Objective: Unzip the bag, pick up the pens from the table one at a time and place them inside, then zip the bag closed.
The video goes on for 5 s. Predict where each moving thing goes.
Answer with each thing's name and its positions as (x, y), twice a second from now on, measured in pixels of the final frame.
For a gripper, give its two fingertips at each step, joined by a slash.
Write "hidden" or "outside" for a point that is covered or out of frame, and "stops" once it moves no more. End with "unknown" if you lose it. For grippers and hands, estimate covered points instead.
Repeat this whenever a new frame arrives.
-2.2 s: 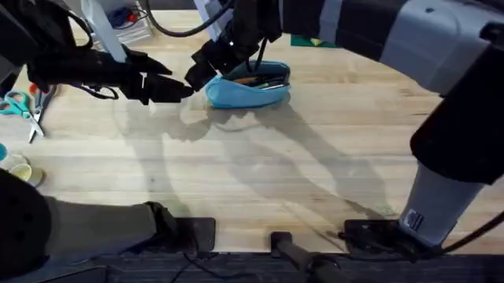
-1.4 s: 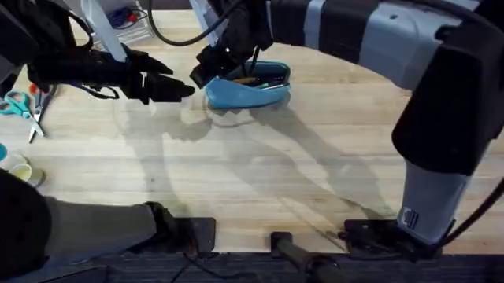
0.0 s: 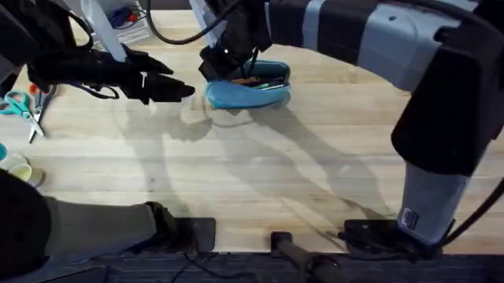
robot's right gripper: (212, 74)/(213, 74) (213, 74)/(213, 74) (210, 57)/(210, 57) (213, 59)/(213, 59) (225, 50)/(225, 50) (264, 36)/(264, 36) (254, 42)/(277, 31) (236, 51)/(266, 32) (217, 58)/(246, 36) (209, 68)/(237, 48) (206, 77)/(233, 56)

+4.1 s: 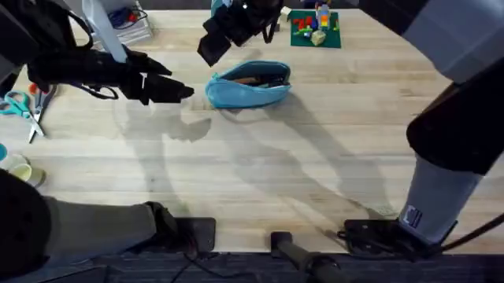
robot's right gripper: (215, 57)/(244, 35) (210, 72)/(238, 52) (205, 78)/(232, 58) (203, 77)/(230, 58) (204, 79)/(231, 61) (206, 84)/(229, 69) (207, 73)/(220, 65) (210, 78)/(222, 70) (214, 75)/(215, 75) (210, 66)/(210, 66) (211, 63)/(211, 63)

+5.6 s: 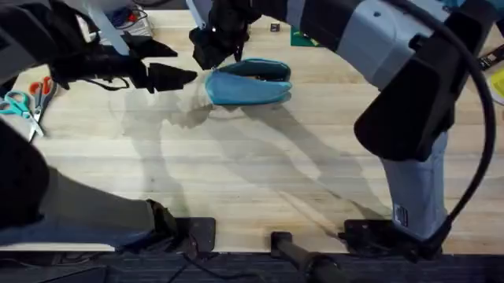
robot's left gripper: (177, 54)/(195, 70) (189, 59)/(201, 78) (206, 62)/(214, 81) (214, 73)/(214, 73) stops
robot's right gripper: (211, 63)/(211, 63) (211, 63)/(211, 63) (211, 63)/(211, 63) (211, 63)/(211, 63) (214, 63)/(214, 63) (217, 59)/(217, 59) (213, 59)/(213, 59) (218, 63)/(218, 63) (230, 63)/(230, 63) (236, 63)/(236, 63) (258, 63)/(258, 63)

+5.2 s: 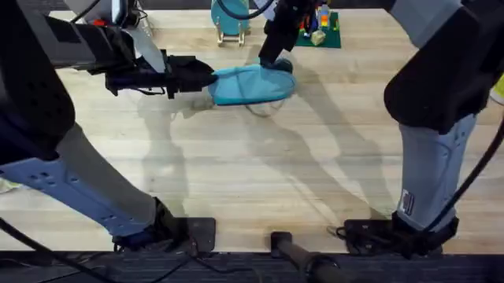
robot's left gripper: (216, 74)/(216, 74) (215, 74)/(215, 74) (216, 74)/(216, 74) (219, 75)/(219, 75) (217, 78)/(217, 78) (217, 78)/(217, 78) (217, 78)/(217, 78) (208, 73)/(217, 90) (203, 73)/(215, 87) (191, 60)/(212, 73) (165, 64)/(199, 73)
robot's right gripper: (265, 61)/(265, 61) (276, 59)/(276, 59) (287, 56)/(287, 56) (297, 54)/(297, 54) (326, 59)/(326, 59) (332, 58)/(332, 58) (328, 63)/(334, 53) (323, 64)/(341, 41) (320, 46)/(340, 14) (308, 34)/outside (319, 51)/(356, 24)

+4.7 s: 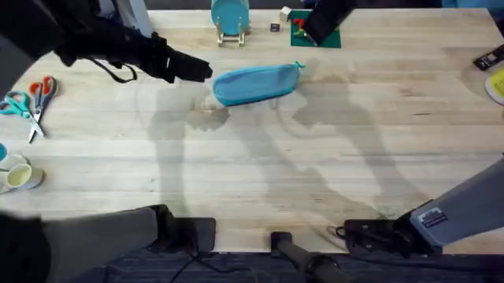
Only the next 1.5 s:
robot's left gripper: (183, 57)/(209, 70) (155, 62)/(193, 73) (147, 59)/(187, 72) (147, 60)/(187, 72)
robot's right gripper: (313, 36)/(346, 4) (319, 48)/(358, 22) (328, 67)/(369, 43) (330, 105)/(366, 82)

